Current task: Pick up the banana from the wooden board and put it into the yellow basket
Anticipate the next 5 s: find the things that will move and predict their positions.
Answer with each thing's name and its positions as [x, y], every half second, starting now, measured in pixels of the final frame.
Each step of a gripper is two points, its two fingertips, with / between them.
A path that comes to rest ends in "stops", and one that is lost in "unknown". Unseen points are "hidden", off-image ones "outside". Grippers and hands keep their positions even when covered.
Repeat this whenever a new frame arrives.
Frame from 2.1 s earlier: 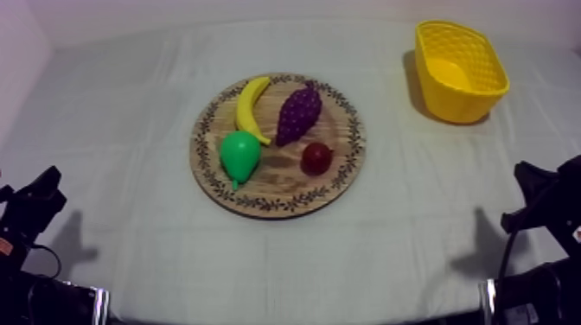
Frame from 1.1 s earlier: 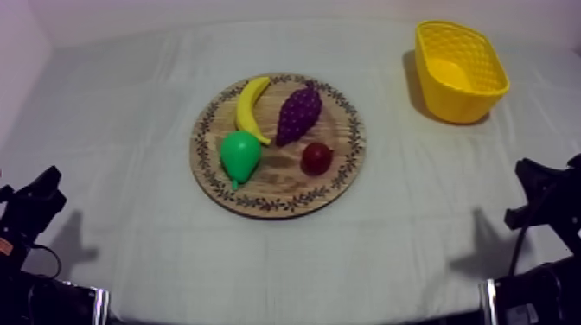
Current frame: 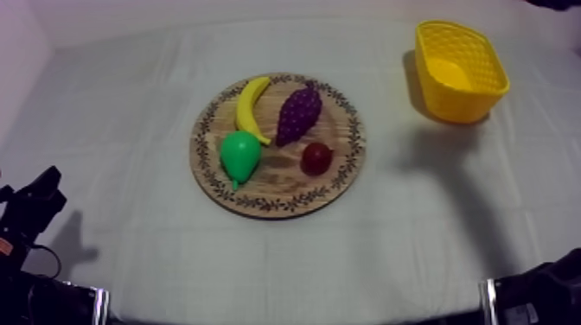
yellow banana: [250, 110] [250, 110] [250, 110] [250, 110] [250, 110] [250, 110] [250, 110] [250, 110] [251, 111] [251, 97] [335, 76]
robot's right gripper: outside [366, 5]/[367, 5] [296, 44]/[297, 44] [255, 74]/[280, 70] [232, 79]/[292, 73] [225, 82]/[281, 76] [217, 95]/[270, 88] [220, 108]/[270, 100] [233, 111]/[253, 106] [231, 100]/[251, 95] [294, 40]/[314, 39]

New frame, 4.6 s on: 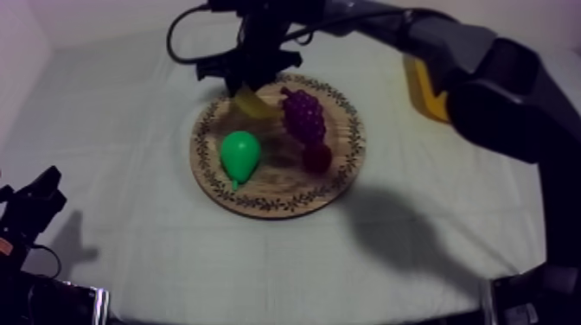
yellow banana: [251, 94] [356, 72] [462, 51] [488, 49] [478, 55] [466, 64] [461, 66] [450, 77] [456, 78] stops
robot's right gripper: [232, 92]/[252, 87] [323, 31]/[343, 31] [452, 30]/[469, 34] [475, 36]/[490, 41] [463, 43]/[478, 46] [445, 51]/[469, 54] [462, 46]/[499, 52] [506, 44]/[525, 47] [532, 84]/[539, 85] [543, 124]/[547, 123] [540, 150]/[543, 149]

